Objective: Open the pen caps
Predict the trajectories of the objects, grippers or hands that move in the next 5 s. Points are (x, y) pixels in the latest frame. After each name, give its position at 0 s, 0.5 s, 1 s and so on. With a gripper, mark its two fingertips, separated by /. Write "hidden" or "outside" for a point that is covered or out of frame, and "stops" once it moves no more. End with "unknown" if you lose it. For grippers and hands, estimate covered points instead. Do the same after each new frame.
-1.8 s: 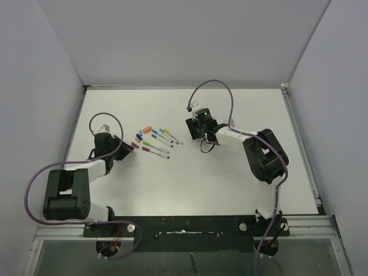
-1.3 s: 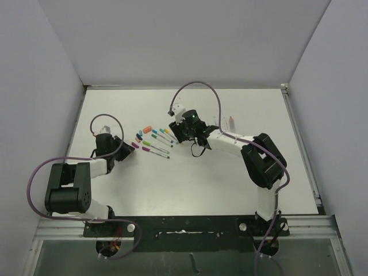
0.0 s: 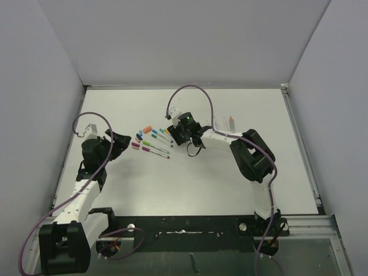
yellow pen cap: (166, 131) (166, 131) (168, 131) (174, 130) (171, 127) (164, 135) hidden hidden hidden hidden hidden
white pen with yellow end: hidden hidden (177, 137) (181, 139) (180, 137) (173, 143) (173, 143) (173, 143) hidden hidden hidden
robot's left gripper: (120, 145)/(129, 137) (121, 146)/(131, 138) (122, 143)/(132, 136) (137, 145)/(146, 138) (151, 140)/(160, 133) (157, 137)/(165, 131) (162, 136)/(166, 132) (166, 133)/(167, 132) (171, 135)/(172, 135) (171, 136)/(172, 135) (152, 125)/(153, 124)
robot's right gripper: (176, 138)/(182, 133) (176, 139)/(182, 133) (178, 137)/(180, 135) (184, 140)/(186, 139) (180, 140)/(181, 138) (174, 145)/(175, 143) (172, 146)/(174, 145) (172, 147)/(174, 145) (170, 149)/(175, 143) (172, 146)/(174, 144) (175, 150)/(177, 148)

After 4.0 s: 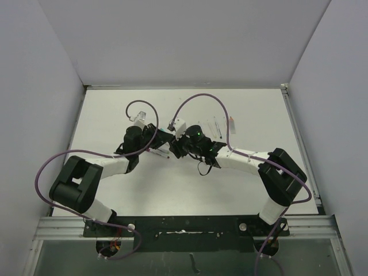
robot's left gripper: (172, 136)/(173, 135) (171, 136)/(172, 135) (149, 124)/(150, 123) (140, 136)/(141, 135) (132, 148)/(133, 147) (131, 153)/(133, 152) (133, 154)/(134, 152) (127, 151)/(134, 144) (123, 146)/(135, 136) stops
robot's right gripper: (170, 149)/(175, 143) (172, 146)/(174, 144) (176, 150)/(178, 148) (185, 133)/(188, 132) (188, 135)/(190, 133) (186, 135)/(192, 132) (183, 133)/(191, 127) (170, 132)/(177, 124) (169, 137)/(177, 130) stops

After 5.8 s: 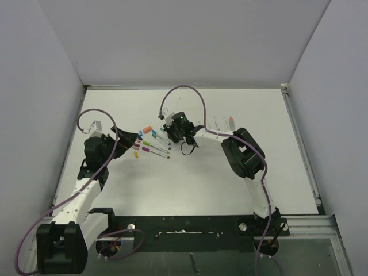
white pen with teal end: (170, 137) (176, 139) (174, 141) (171, 147) (170, 147) (170, 147) (171, 148) (171, 148) (179, 155) (185, 142) (187, 138)
robot's left gripper: (125, 144)/(137, 134) (140, 147)/(150, 137) (151, 143)/(161, 134) (158, 138)/(166, 131) (161, 135)/(165, 132) (163, 134)/(164, 134) (166, 136)/(166, 135) (165, 136)/(166, 135) (144, 121)/(144, 120) (138, 134)/(139, 133) (132, 150)/(133, 149)
robot's right gripper: (170, 136)/(171, 135) (175, 136)/(177, 135) (174, 140)/(176, 139) (168, 147)/(169, 145) (167, 146)/(169, 145) (167, 147)/(169, 145) (164, 147)/(170, 141) (166, 145)/(168, 143) (172, 153)/(174, 151) (180, 138)/(182, 136) (183, 137)/(185, 135)

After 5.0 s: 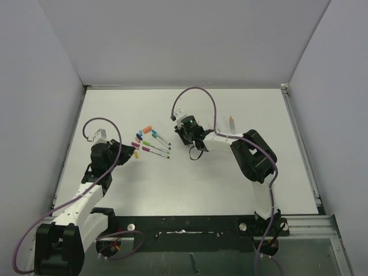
light blue pen cap: (154, 132) (154, 132) (154, 132) (154, 132) (154, 132) (154, 132) (154, 131) (156, 130) (161, 129) (165, 127) hidden
white pen with blue end: (163, 139) (163, 139) (163, 139) (163, 139) (163, 139) (163, 139) (163, 138) (166, 138) (170, 137) (173, 137) (172, 140)
robot's left gripper: (132, 148)/(133, 147) (133, 157)/(134, 156) (132, 157)/(133, 156) (130, 158)/(133, 154) (124, 150)/(129, 145) (126, 152)/(132, 146) (126, 151)/(132, 145) (126, 141)/(132, 135) (145, 144)/(151, 138) (156, 134)/(163, 129) (161, 132)/(166, 129)
robot's right gripper: (183, 137)/(185, 135) (180, 137)/(188, 131) (175, 136)/(182, 130) (165, 136)/(172, 129) (165, 140)/(172, 133) (164, 140)/(171, 134) (164, 140)/(170, 135) (166, 138)/(167, 137) (175, 139)/(177, 138) (175, 140)/(177, 138) (171, 142)/(173, 140)

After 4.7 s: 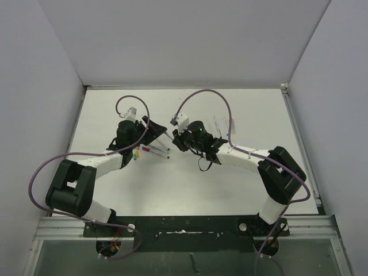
white pen with blue end: (172, 139) (171, 140) (172, 142) (174, 144) (175, 145) (180, 146) (182, 142) (183, 138) (183, 139) (183, 139) hidden
robot's left gripper: (159, 133)/(166, 128) (163, 130)/(165, 129) (166, 129)/(167, 128) (169, 133)/(170, 132) (165, 131)/(166, 130) (147, 120)/(148, 119) (138, 138)/(139, 137) (131, 143)/(132, 142) (129, 150)/(130, 149) (129, 153)/(131, 151) (124, 153)/(129, 148)
robot's right gripper: (173, 141)/(175, 140) (171, 142)/(173, 141) (168, 145)/(174, 138) (168, 142)/(170, 140) (168, 142)/(170, 140) (175, 143)/(178, 142) (178, 140)/(180, 138) (176, 139)/(180, 136) (175, 140)/(181, 134) (164, 138)/(170, 132) (159, 140)/(165, 134)

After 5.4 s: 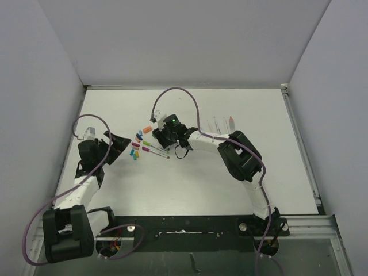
white pen with green end: (162, 143) (162, 143) (163, 143) (168, 143) (167, 145) (166, 146) (165, 146) (164, 146) (168, 148) (171, 150) (173, 152)
robot's left gripper: (120, 150)/(130, 140) (120, 150)/(130, 139) (120, 147)/(130, 136) (134, 149)/(145, 139) (146, 143)/(156, 134) (153, 139)/(160, 133) (156, 134)/(158, 133) (158, 133)/(158, 133) (161, 135)/(162, 134) (158, 135)/(159, 134) (157, 135)/(158, 134)

